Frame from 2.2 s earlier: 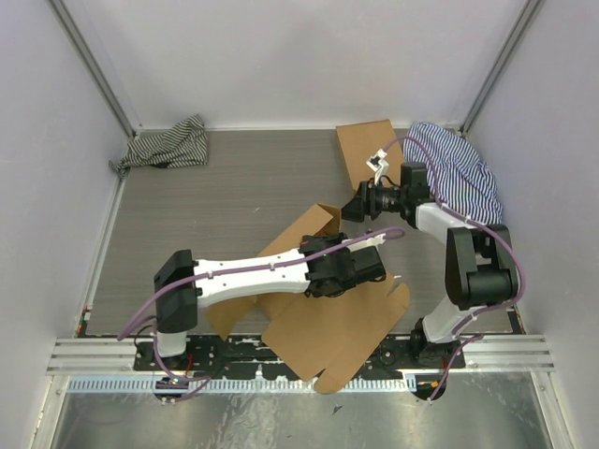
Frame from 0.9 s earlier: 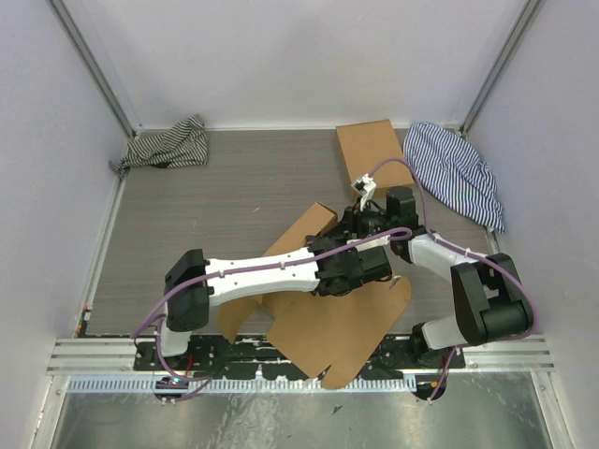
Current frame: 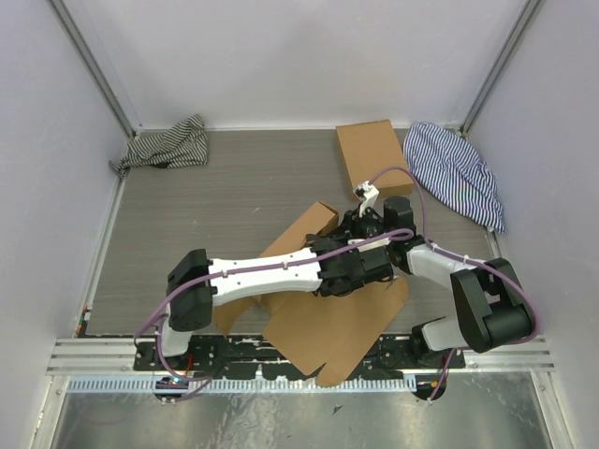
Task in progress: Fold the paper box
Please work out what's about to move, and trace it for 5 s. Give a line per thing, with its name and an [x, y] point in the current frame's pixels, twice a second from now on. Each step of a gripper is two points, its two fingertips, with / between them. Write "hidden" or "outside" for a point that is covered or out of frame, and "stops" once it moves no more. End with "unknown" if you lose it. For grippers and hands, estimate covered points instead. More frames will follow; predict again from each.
brown cardboard box with hinged lid: [314, 293] [314, 292] [314, 292] [311, 291] [300, 284] [291, 282] [288, 280] stops
robot's left gripper: [310, 237]/[310, 237] [307, 233]/[307, 233] [307, 231]/[307, 231] [304, 229]/[308, 239] [277, 198]/[296, 214] [230, 170]/[246, 173] [255, 187]/[267, 190] [257, 197]/[268, 199] stops
robot's right gripper: [326, 236]/[335, 230] [325, 237]/[335, 230] [323, 237]/[333, 230] [326, 231]/[329, 229] [330, 226]/[332, 225] [326, 231]/[328, 231] [317, 235]/[319, 234] [316, 226]/[319, 226] [308, 232]/[321, 229] [306, 220]/[315, 217] [311, 218]/[313, 217]

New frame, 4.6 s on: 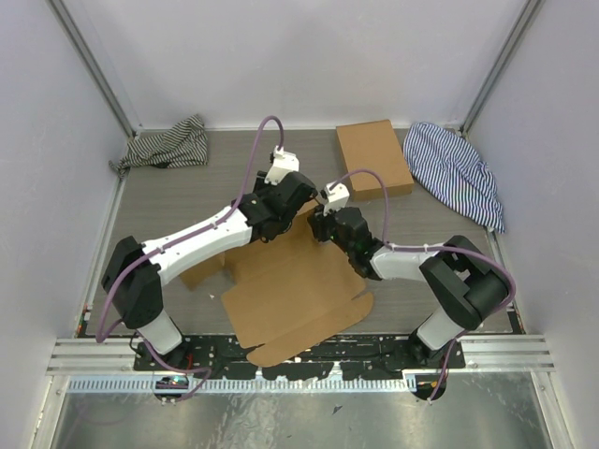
brown cardboard box with hinged lid: [282, 277] [285, 280] [286, 281] [288, 281] [281, 268] [300, 246] [306, 252] [308, 256] [310, 259] stops
robot's left gripper: [256, 196]/[266, 198] [256, 199]/[265, 200] [255, 200]/[265, 202] [251, 202]/[261, 204] [217, 196]/[234, 197] [174, 193]/[194, 188] [172, 204]/[186, 196] [205, 194]/[215, 191] [223, 208]/[232, 210] [247, 223]/[256, 226] [254, 218]/[266, 221]
robot's right gripper: [308, 218]/[313, 216] [312, 219]/[314, 218] [312, 220]/[320, 219] [311, 221]/[316, 220] [320, 221]/[322, 221] [359, 206]/[361, 206] [357, 209]/[358, 209] [351, 213]/[352, 213] stops

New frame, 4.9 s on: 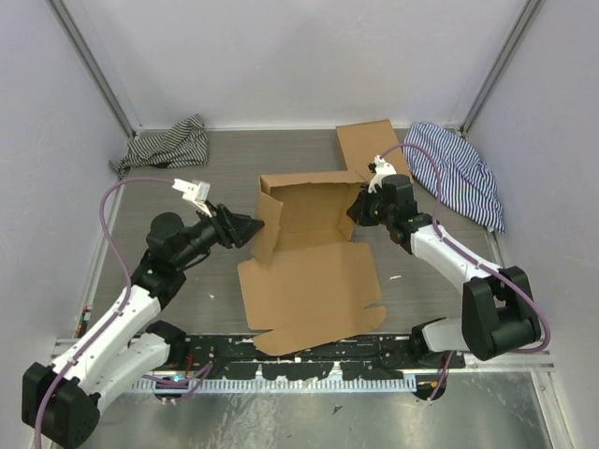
brown cardboard box with hinged lid: [311, 261] [305, 260] [297, 267] [289, 272] [285, 272] [283, 270] [279, 267] [271, 261] [268, 276] [271, 268] [271, 268]
robot's left gripper: [251, 218]/[263, 221] [256, 218]/[270, 221] [241, 220]/[258, 222] [234, 223]/[234, 223] [232, 220]/[232, 220] [226, 223]/[231, 223] [212, 225]/[227, 223] [213, 221]/[227, 219] [202, 216]/[218, 214] [184, 226]/[201, 224] [180, 238]/[197, 236]
robot's right gripper: [348, 212]/[350, 212] [346, 215]/[347, 214] [337, 223]/[339, 223] [333, 226]/[334, 226] [332, 228]/[334, 228] [332, 230]/[333, 230] [325, 223]/[327, 223] [321, 221]/[323, 221] [303, 221]/[325, 223] [282, 175]/[301, 166] [263, 195]/[274, 178]

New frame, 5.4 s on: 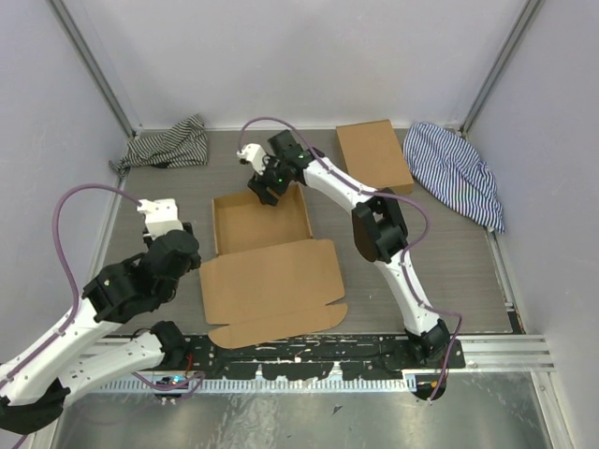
brown cardboard box with hinged lid: [271, 268] [237, 245] [231, 230] [223, 256] [221, 264] [219, 267] [233, 223] [253, 231] [263, 238] stops
robot's left gripper: [176, 244]/[194, 242] [170, 247]/[186, 245] [166, 250]/[181, 247] [165, 252]/[179, 249] [165, 253]/[179, 250] [168, 252]/[182, 250] [179, 249]/[194, 247] [201, 222]/[215, 217] [190, 236]/[205, 226] [194, 231]/[202, 219] [202, 227]/[209, 217]
robot's right gripper: [261, 203]/[269, 184] [272, 194]/[274, 192] [304, 202]/[305, 202] [275, 248]/[289, 251] [251, 202]/[264, 191] [258, 224]/[266, 211] [289, 219]/[290, 218] [316, 260]/[318, 259] [308, 270]/[333, 269] [339, 204]/[366, 214] [315, 213]/[333, 222]

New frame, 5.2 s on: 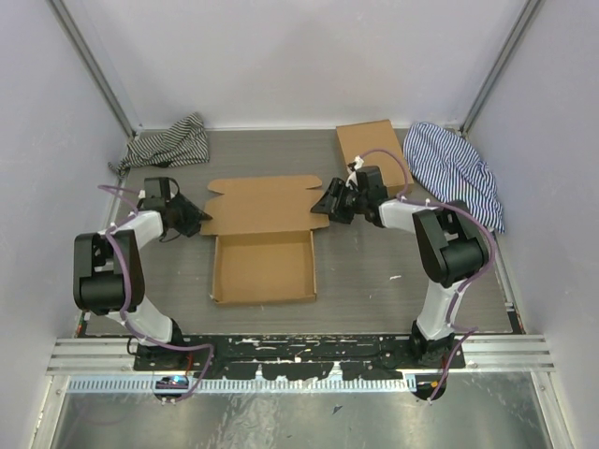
brown cardboard box with hinged lid: [265, 239] [266, 239] [268, 239] [269, 240] [271, 241] [273, 242] [275, 239] [275, 228] [278, 224] stops
robot's left gripper: [204, 225]/[210, 217] [208, 215]/[213, 210] [218, 205]/[224, 202] [224, 208]/[232, 206] [229, 211]/[236, 209] [230, 210]/[234, 210] [223, 213]/[223, 213] [221, 210]/[221, 210] [224, 203]/[224, 203] [227, 205]/[227, 205] [212, 197]/[227, 196]
robot's right gripper: [313, 210]/[325, 216] [304, 204]/[312, 205] [306, 212]/[315, 213] [304, 213]/[313, 212] [304, 214]/[313, 213] [304, 213]/[313, 212] [309, 213]/[320, 212] [318, 200]/[328, 200] [315, 199]/[326, 198] [326, 189]/[327, 189] [333, 192]/[333, 192]

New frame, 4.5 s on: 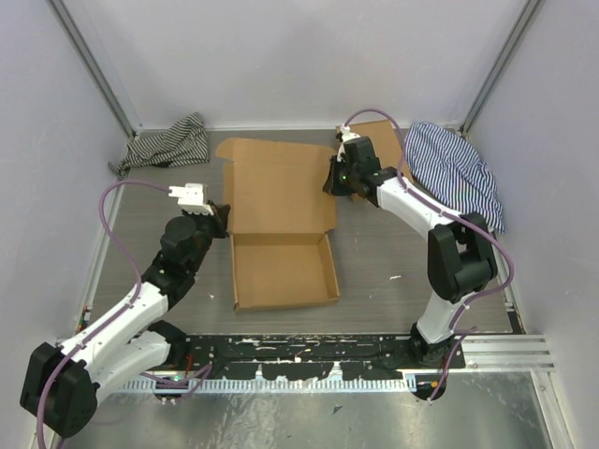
brown cardboard box with hinged lid: [282, 223] [282, 225] [284, 229] [285, 233] [281, 235] [279, 235] [280, 235] [278, 225] [271, 216] [268, 230] [268, 233]
robot's left gripper: [227, 205]/[227, 205] [211, 196]/[226, 195] [199, 192]/[220, 189] [210, 201]/[228, 200] [225, 197]/[225, 197] [219, 196]/[219, 196] [225, 203]/[225, 203] [225, 188]/[225, 188] [223, 189]/[223, 189] [218, 208]/[218, 208] [217, 219]/[217, 219]
robot's right gripper: [326, 189]/[327, 189] [333, 192]/[334, 192] [336, 196]/[336, 196] [334, 200]/[335, 200] [331, 204]/[332, 203] [329, 198]/[340, 195] [331, 202]/[332, 201] [330, 189]/[331, 189] [325, 191]/[326, 191] [320, 199]/[322, 199] [317, 201]/[318, 202]

